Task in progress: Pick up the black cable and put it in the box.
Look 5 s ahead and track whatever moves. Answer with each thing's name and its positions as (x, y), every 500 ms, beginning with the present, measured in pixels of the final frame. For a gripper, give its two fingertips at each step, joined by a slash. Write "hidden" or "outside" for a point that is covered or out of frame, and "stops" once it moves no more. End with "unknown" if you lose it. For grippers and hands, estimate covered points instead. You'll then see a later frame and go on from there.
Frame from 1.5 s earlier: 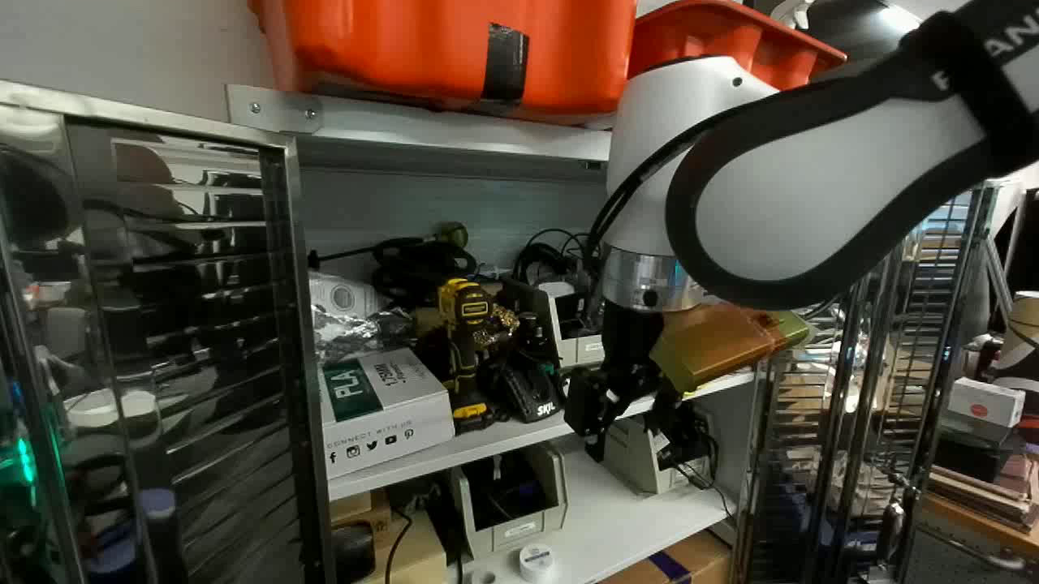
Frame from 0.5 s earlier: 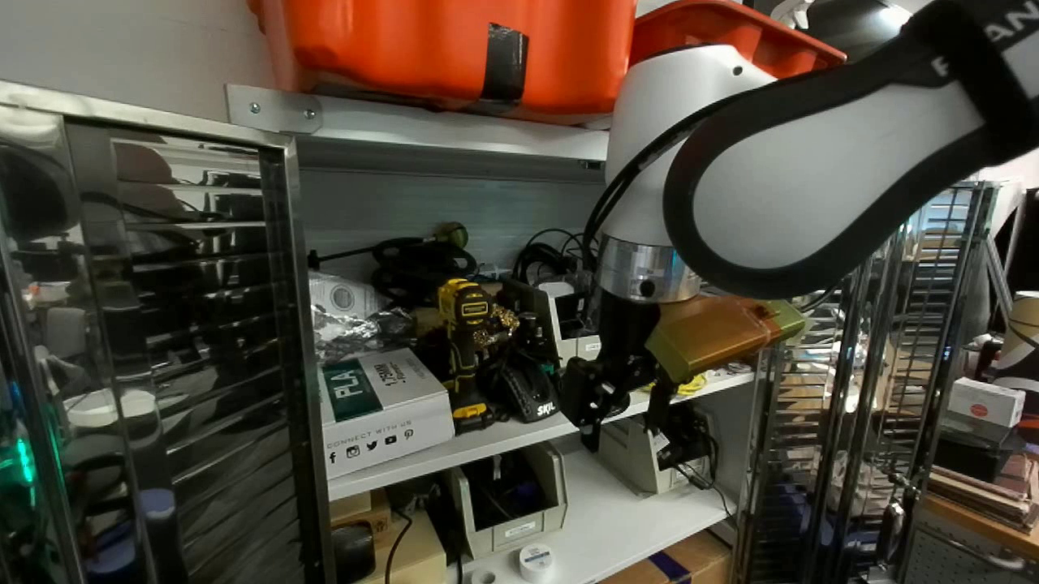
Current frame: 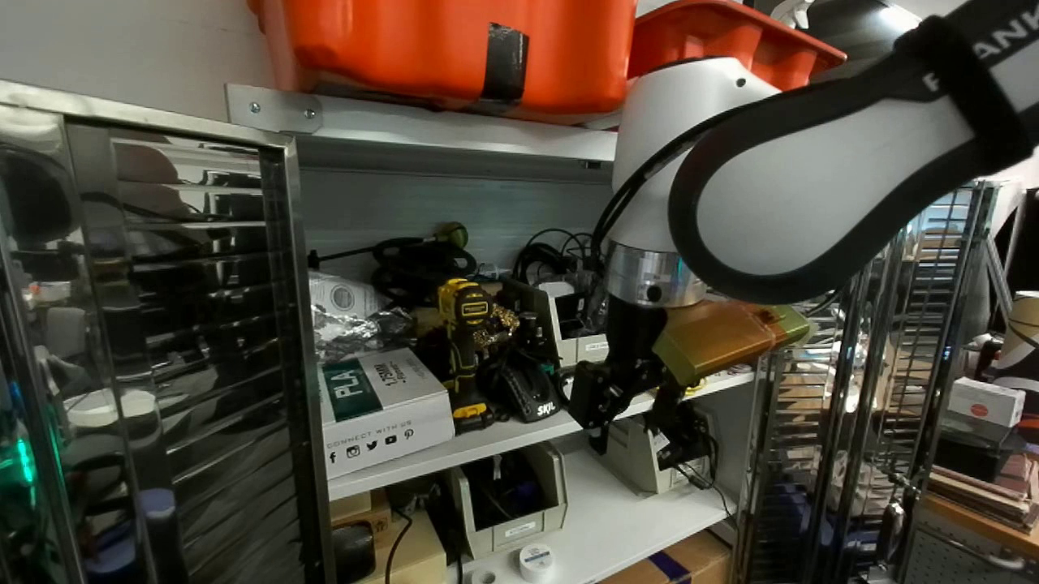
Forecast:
gripper: (660, 420)/(599, 446) (681, 424)/(629, 452) (669, 411)/(625, 435) (670, 398)/(625, 410) (656, 392)/(608, 385) (623, 390)/(576, 371) (635, 397)/(589, 373) (653, 405)/(606, 381) (655, 397)/(608, 374) (650, 411)/(604, 389) (644, 421)/(597, 401)

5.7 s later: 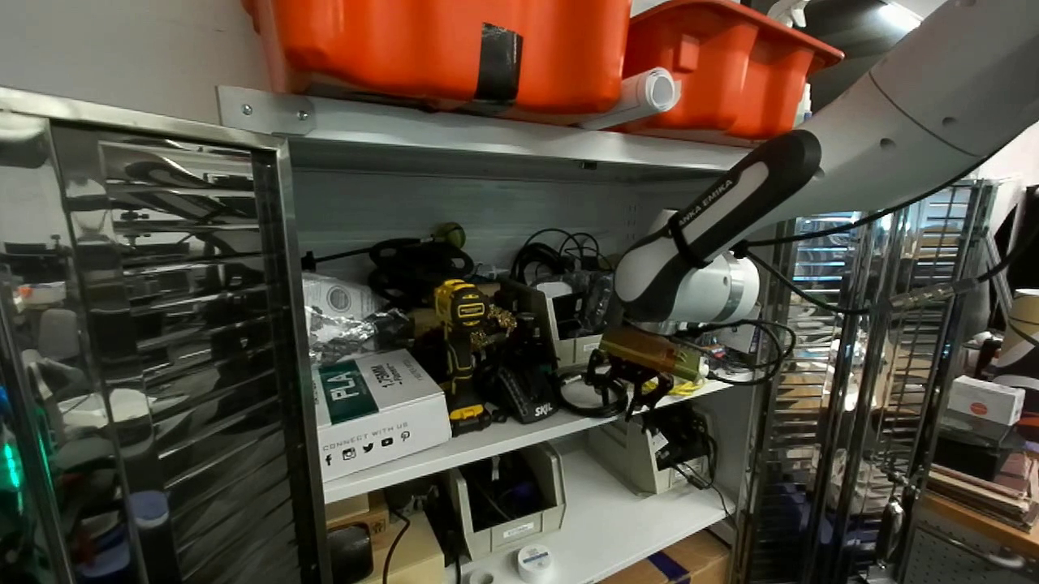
coiled black cable: (593, 394) (590, 396) (595, 403) (601, 397) (611, 387) (621, 375) (628, 345) (626, 300) (624, 256) (626, 246) (616, 253)
gripper: (626, 419)/(605, 411) (624, 422)/(621, 421) (622, 431)/(620, 431) (634, 421)/(632, 421) (648, 396)/(645, 396) (665, 386)/(662, 386) (668, 352)/(665, 352) (662, 311)/(660, 310) (658, 265)/(655, 265) (661, 256)/(659, 255) (646, 266)/(644, 266)

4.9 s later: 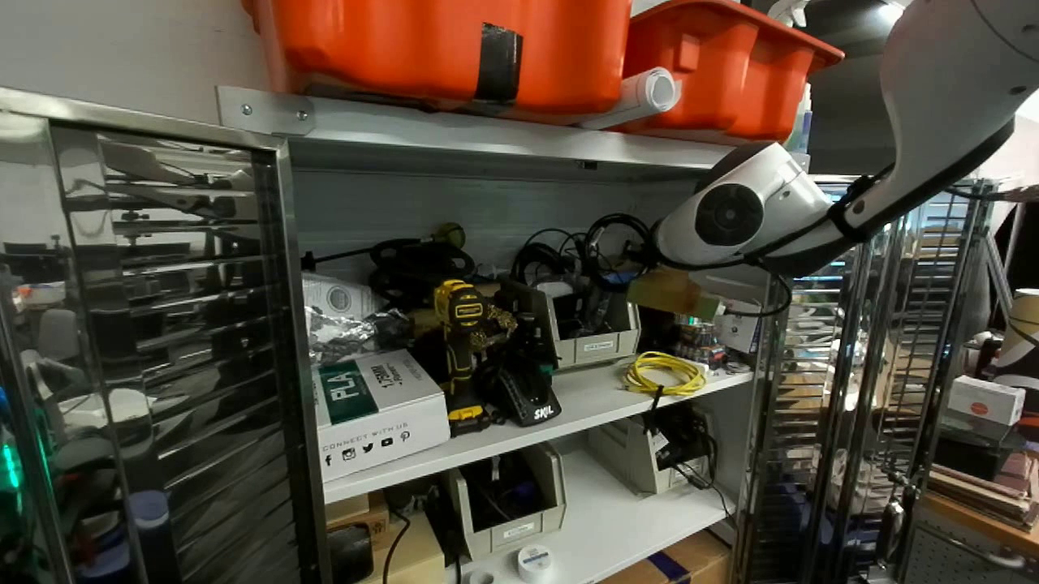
coiled black cable: (619, 251) (599, 260) (588, 270) (580, 282) (581, 284) (583, 293) (581, 298) stops
gripper: (648, 265)/(647, 265) (626, 279)/(624, 278) (606, 279)/(605, 278) (606, 279)/(587, 272) (609, 279)/(571, 265) (615, 294)/(576, 279) (617, 316)/(576, 304) (631, 353)/(585, 344) (687, 386)/(637, 373) (738, 402)/(687, 386) (724, 390)/(676, 370)

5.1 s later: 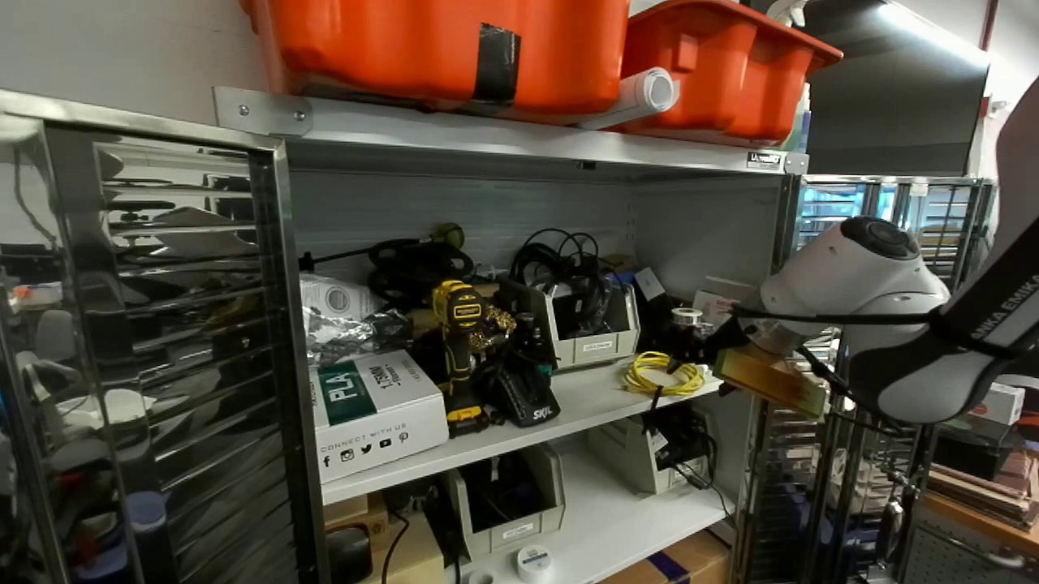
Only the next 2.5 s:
gripper: (716, 393)/(669, 373) (693, 422)/(645, 402) (702, 454)/(650, 435) (720, 518)/(661, 497) (731, 565)/(667, 546) outside

